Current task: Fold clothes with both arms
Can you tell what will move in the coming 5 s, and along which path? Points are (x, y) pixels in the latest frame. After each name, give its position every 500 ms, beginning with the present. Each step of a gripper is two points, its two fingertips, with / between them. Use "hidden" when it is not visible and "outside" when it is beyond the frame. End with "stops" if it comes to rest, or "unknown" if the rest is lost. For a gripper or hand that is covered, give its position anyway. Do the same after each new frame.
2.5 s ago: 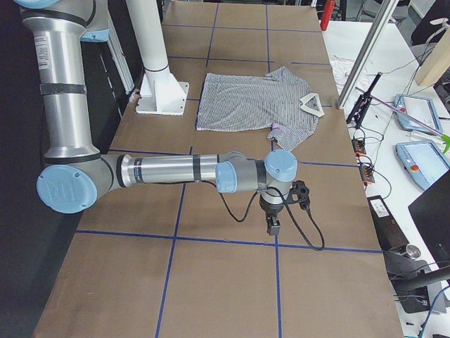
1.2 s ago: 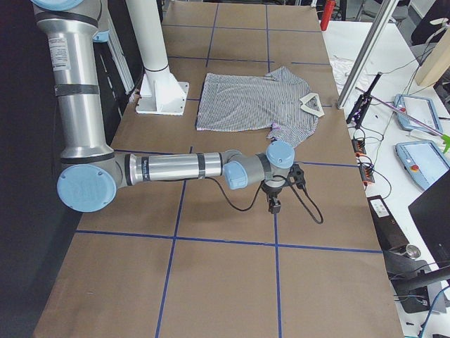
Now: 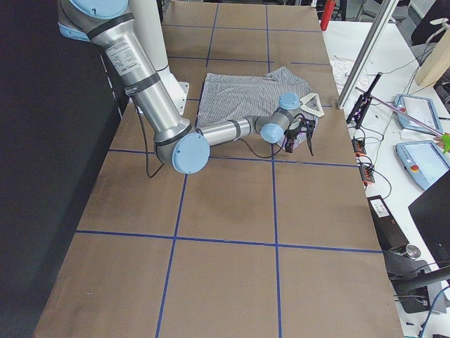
robot's left gripper: outside/(255, 2) outside/(255, 2) outside/(254, 2) outside/(254, 2) outside/(254, 2) outside/(255, 2) outside/(259, 2) (272, 13)/(269, 17) (276, 40)/(277, 45) (284, 56)/(286, 62) (284, 63)/(285, 69)
robot's right gripper: (294, 139)/(291, 152) (291, 144)/(287, 155) (289, 144)/(286, 154) (288, 145)/(288, 146) (290, 122)/(290, 122) (295, 110)/(295, 110) (300, 103)/(298, 110) (296, 95)/(293, 110) (288, 104)/(284, 119) (284, 108)/(280, 124) (283, 108)/(279, 124)

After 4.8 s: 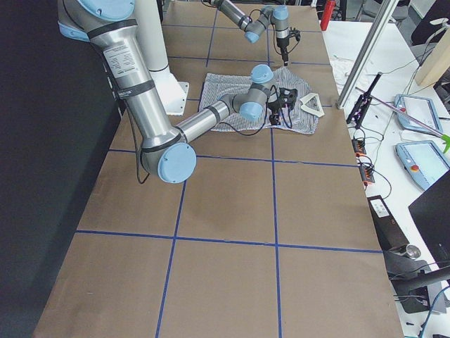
robot's left gripper: (284, 60)/(286, 66) (284, 64)/(285, 70) (286, 67)/(286, 69) (287, 70)/(287, 70) (289, 84)/(289, 84) (291, 86)/(292, 87) (278, 78)/(280, 81) (274, 76)/(275, 79) stops
robot's right gripper: (284, 108)/(279, 124) (283, 108)/(279, 124) (283, 108)/(279, 124) (283, 108)/(279, 124) (283, 108)/(278, 124) (280, 108)/(276, 124) (256, 105)/(250, 120) (220, 106)/(213, 118) (208, 116)/(199, 126) (204, 123)/(195, 132) (202, 125)/(196, 131)

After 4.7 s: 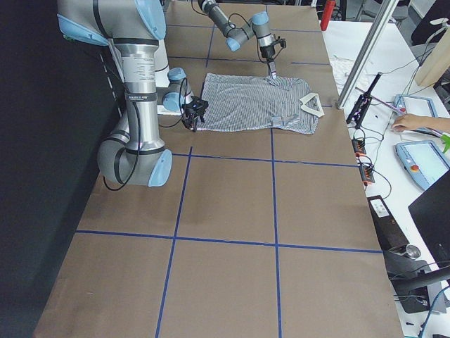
robot's left gripper: (274, 76)/(275, 79) (273, 76)/(275, 79) (272, 76)/(274, 79) (246, 72)/(248, 76) (218, 69)/(219, 73) (207, 72)/(209, 77) (207, 74)/(208, 78) (206, 74)/(207, 78) (206, 75)/(207, 79) (207, 76)/(207, 76) (201, 66)/(201, 66)
robot's right gripper: (203, 123)/(195, 132) (201, 125)/(197, 129) (200, 123)/(199, 123) (198, 122)/(198, 122) (196, 124)/(195, 124) (195, 124)/(195, 124) (195, 124)/(195, 124) (195, 124)/(195, 124) (195, 124)/(195, 124) (195, 124)/(195, 124) (189, 119)/(189, 120)

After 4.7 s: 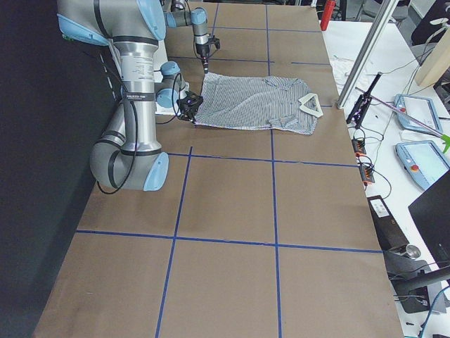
striped polo shirt: (257, 103) (258, 103) (258, 104) (265, 105) (273, 106) stops
robot's left gripper: (207, 74)/(207, 74) (198, 63)/(198, 63) (208, 62)/(208, 62) (250, 66)/(250, 66) (280, 65)/(280, 65) (288, 68)/(288, 68) (289, 71)/(289, 71) (289, 70)/(290, 71) stops
robot's right gripper: (195, 123)/(194, 123) (187, 118)/(187, 118) (204, 111)/(203, 112) (249, 114)/(249, 114) (284, 119)/(284, 119) (294, 123)/(294, 124) (295, 124)/(294, 125) (295, 118)/(292, 122) (270, 118)/(265, 126) (255, 124)/(250, 131) (250, 126)/(244, 134)

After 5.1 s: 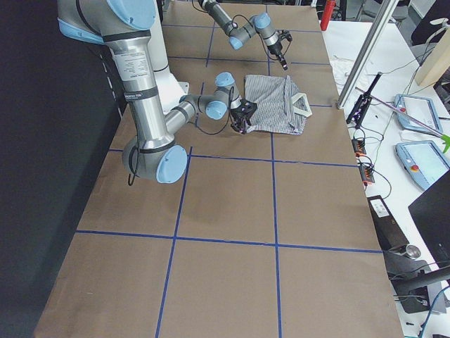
striped polo shirt: (276, 105) (276, 105) (276, 105) (275, 105) (265, 109) (242, 116) (229, 119) stops
robot's left gripper: (286, 68)/(287, 70) (285, 68)/(287, 70) (285, 68)/(287, 70) (285, 68)/(287, 70) (286, 68)/(287, 70) (285, 69)/(286, 70) (264, 71)/(265, 73) (232, 78)/(234, 80) (227, 82)/(228, 85) (229, 83)/(231, 86) (230, 85)/(232, 87)
robot's right gripper: (249, 126)/(244, 134) (249, 128)/(244, 135) (249, 130)/(246, 134) (248, 130)/(248, 130) (230, 127)/(230, 127) (189, 124)/(188, 124) (187, 110)/(179, 118) (214, 100)/(202, 113) (217, 103)/(205, 115) stops

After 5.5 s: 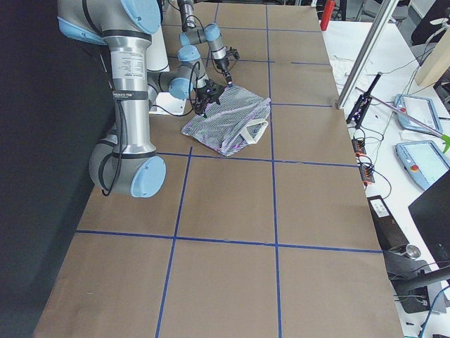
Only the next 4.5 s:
striped polo shirt: (229, 119) (240, 110) (250, 100) (258, 95) stops
robot's left gripper: (232, 86)/(232, 86) (245, 73)/(245, 74) (279, 70)/(279, 70) (298, 67)/(298, 68) (288, 62)/(289, 64) (285, 64)/(285, 65) stops
robot's right gripper: (218, 106)/(206, 118) (218, 105)/(206, 117) (218, 105)/(206, 117) (223, 100)/(212, 112) (228, 94)/(220, 106) (225, 93)/(223, 103) (224, 98)/(225, 107) (224, 107)/(226, 116) (229, 110)/(231, 120) (244, 94)/(246, 103)

